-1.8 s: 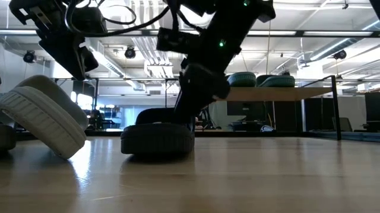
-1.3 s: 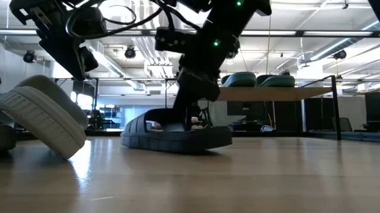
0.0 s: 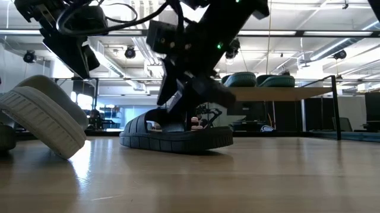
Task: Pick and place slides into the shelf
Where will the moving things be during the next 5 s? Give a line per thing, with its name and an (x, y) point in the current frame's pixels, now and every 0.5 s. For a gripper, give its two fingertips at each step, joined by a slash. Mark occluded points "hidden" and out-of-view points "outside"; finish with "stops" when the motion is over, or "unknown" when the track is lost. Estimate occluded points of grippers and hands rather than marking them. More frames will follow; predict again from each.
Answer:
black slide sandal: (175, 133) (174, 130) (173, 128) (200, 122) (213, 124) (208, 125) (209, 130) stops
robot's left gripper: (86, 75)/(86, 75) (86, 75)/(86, 75) (88, 76)/(88, 76) (88, 76)/(88, 76) (88, 76)/(88, 76) (88, 76)/(88, 76) (88, 76)/(88, 76) (88, 76)/(88, 76) (89, 77)/(89, 77) (90, 26)/(90, 26) (67, 15)/(67, 15)
robot's right gripper: (166, 116)/(160, 103) (159, 114)/(156, 108) (161, 112)/(160, 110) (200, 102)/(200, 102) (205, 110)/(205, 110) (208, 112)/(208, 110) (212, 115)/(211, 108) (206, 109)/(207, 102) (153, 82)/(162, 92) (122, 65)/(130, 70) (75, 96)/(88, 95)

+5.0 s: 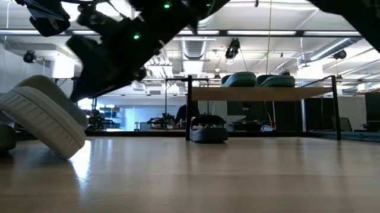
light grey slide sandal: (44, 116) (44, 116) (50, 116) (75, 109) (140, 71) (231, 89) (260, 122) (271, 122) (283, 115) (276, 122) (268, 129)
robot's left gripper: (67, 15)/(67, 15) (66, 20)/(66, 20) (65, 26)/(65, 26) (65, 26)/(65, 26) (68, 26)/(68, 26) (74, 28)/(74, 28) (73, 29)/(73, 29) (72, 32)/(72, 32) (76, 31)/(76, 31) stops
robot's right gripper: (75, 96)/(88, 95) (74, 93)/(85, 91) (54, 88)/(68, 87) (75, 106)/(77, 106) (137, 56)/(137, 56) (210, 71)/(211, 71) (279, 121)/(279, 120) (281, 107)/(281, 107) (278, 114)/(278, 112) (261, 83)/(267, 79) (218, 56)/(227, 62)

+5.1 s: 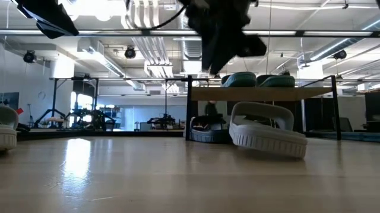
light grey slide sandal: (267, 131) (278, 128) (284, 131) (289, 131) (296, 130) stops
robot's left gripper: (76, 31)/(76, 31) (78, 39)/(78, 39) (81, 44)/(81, 44) (80, 42)/(80, 42) (82, 41)/(82, 41) (82, 41)/(82, 41) (82, 42)/(82, 42) (82, 43)/(82, 43) (83, 50)/(83, 50) stops
robot's right gripper: (207, 71)/(212, 74) (276, 114)/(276, 114) (225, 91)/(225, 91) (269, 133)/(269, 133) (326, 116)/(326, 116) (252, 113)/(252, 113) (219, 134)/(219, 134) (217, 121)/(217, 121) (229, 134)/(229, 134) (198, 130)/(198, 130) (218, 133)/(218, 133)

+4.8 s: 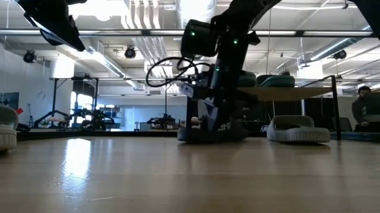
black slide sandal: (213, 131) (213, 130) (213, 130) (212, 130) (204, 129) (199, 129) stops
robot's left gripper: (83, 47)/(83, 47) (83, 48)/(83, 48) (83, 48)/(83, 48) (83, 48)/(83, 48) (82, 48)/(82, 48) (83, 48)/(83, 48) (82, 49)/(82, 49) (52, 37)/(52, 37) outside outside outside
robot's right gripper: (211, 132)/(211, 132) (224, 131)/(224, 131) (218, 119)/(218, 119) (237, 130)/(237, 130) (212, 133)/(212, 133) (198, 130)/(198, 130) (159, 105)/(161, 107) (119, 46)/(132, 60) (158, 66)/(169, 76) (222, 82)/(226, 86) (246, 78)/(244, 80)

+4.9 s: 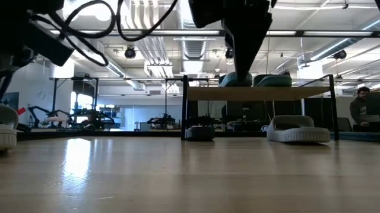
light grey slide sandal: (1, 130) (23, 114) (45, 97) (75, 87) (138, 99) (201, 112) (243, 124) (249, 131) (249, 131) (252, 130) (254, 130)
robot's left gripper: outside outside outside (123, 92)/(123, 92) (222, 86)/(222, 86) (245, 107)/(245, 110) (233, 97)/(237, 106) (189, 88)/(188, 83) (201, 102)/(201, 102) (232, 142)/(232, 142) (266, 135)/(267, 135)
robot's right gripper: (241, 78)/(240, 81) (257, 87)/(254, 87) (251, 86)/(249, 85) (251, 8)/(259, 11) (263, 1)/(270, 4) (264, 12)/(271, 13) (266, 16)/(274, 18) (268, 18)/(275, 20) (274, 20)/(281, 22) (280, 14)/(287, 18) (282, 16)/(289, 20)

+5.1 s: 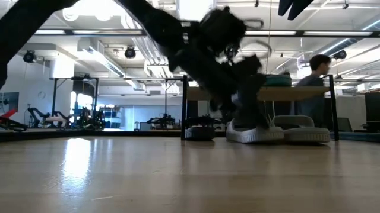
light grey slide sandal: (297, 130) (297, 130) (298, 130) (301, 130) (312, 130) (318, 130) stops
light grey slide sandal: (254, 130) (254, 130) (255, 130) (258, 130) (268, 130) (275, 130) stops
robot's left gripper: (264, 127)/(265, 127) (180, 78)/(180, 77) (122, 73)/(123, 71) (121, 75)/(121, 74) (123, 82)/(124, 80) (120, 84)/(120, 82) (13, 58)/(12, 57) outside outside outside (18, 50)/(6, 50)
robot's right gripper: (282, 16)/(289, 20) (268, 36)/(271, 39) (236, 105)/(236, 105) (242, 144)/(242, 144) (263, 136)/(263, 136) (247, 126)/(247, 126) (213, 94)/(213, 94) (209, 106)/(209, 109) (208, 105)/(209, 109) (217, 109)/(218, 113) (225, 110)/(226, 115)

